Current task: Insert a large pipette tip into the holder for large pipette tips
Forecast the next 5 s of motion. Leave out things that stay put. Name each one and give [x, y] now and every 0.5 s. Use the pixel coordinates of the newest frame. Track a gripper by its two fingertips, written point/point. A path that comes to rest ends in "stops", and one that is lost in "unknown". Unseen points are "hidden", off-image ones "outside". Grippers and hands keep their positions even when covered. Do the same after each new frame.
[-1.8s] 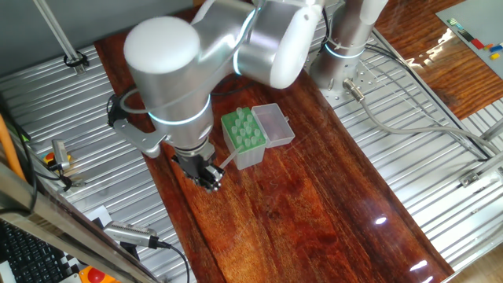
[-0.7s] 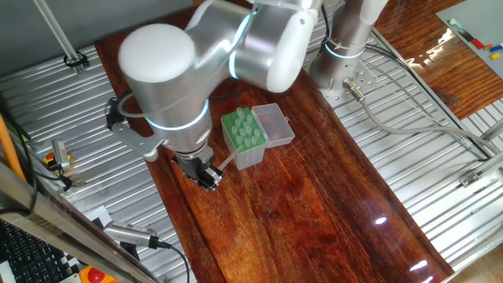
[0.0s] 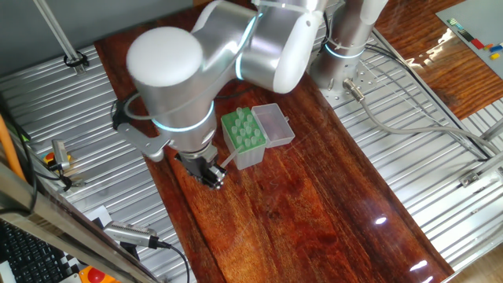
gripper: [210, 184]/[204, 179] [217, 183]/[205, 175] [220, 181]/[208, 173] [218, 179]/[211, 175] [217, 177]/[214, 175] stops

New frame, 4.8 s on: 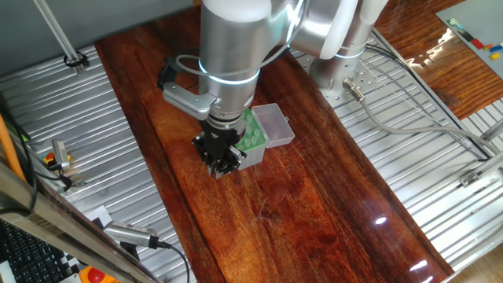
gripper: [217, 174]/[215, 172] [218, 171]/[215, 170] [219, 170]/[216, 168] [221, 169]/[218, 167] [221, 167]/[218, 166] [221, 164]/[218, 163] [221, 164]/[218, 162] [226, 167]/[213, 159] [228, 175]/[200, 160] [215, 186]/[195, 173] [205, 183]/[201, 181]

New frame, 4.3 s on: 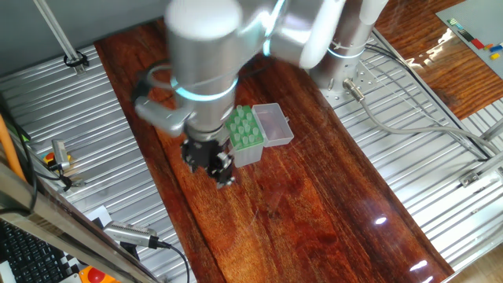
gripper: [221, 184]/[195, 168] [210, 183]/[200, 177] [204, 181]/[203, 181] [204, 181]/[204, 180] [204, 181]/[204, 180] [204, 181]/[203, 180] [205, 180]/[205, 180] [211, 184]/[199, 177] [214, 185]/[197, 174] [221, 180]/[201, 169] [220, 181]/[200, 170]

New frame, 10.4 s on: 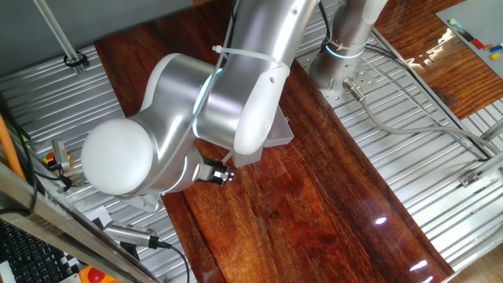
large translucent pipette tip: [226, 158] [226, 158] [226, 158] [227, 159] [228, 157] [228, 154] [229, 151] [229, 149] [229, 147] stops
gripper: [224, 172]/[210, 167] [224, 172]/[210, 166] [224, 172]/[211, 167] [219, 170]/[215, 169] [220, 169]/[216, 168] [220, 168]/[217, 166] [221, 163]/[217, 161] [221, 161]/[218, 160] [222, 157]/[218, 155] [222, 154]/[218, 153] [223, 152]/[219, 151]

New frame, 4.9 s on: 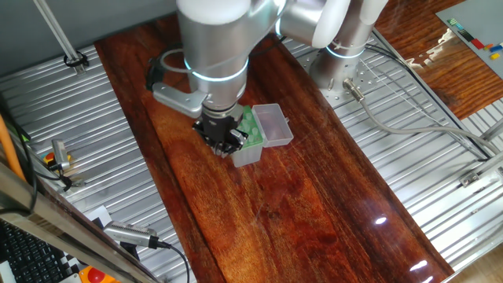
gripper: [222, 153]/[219, 151] [225, 151]/[221, 149] [226, 148]/[223, 147] [227, 148]/[223, 147] [226, 148]/[223, 146] [226, 147]/[223, 145] [227, 148]/[220, 145] [225, 152]/[208, 146] [216, 156]/[209, 153] [212, 155]/[212, 155] [215, 156]/[208, 152]

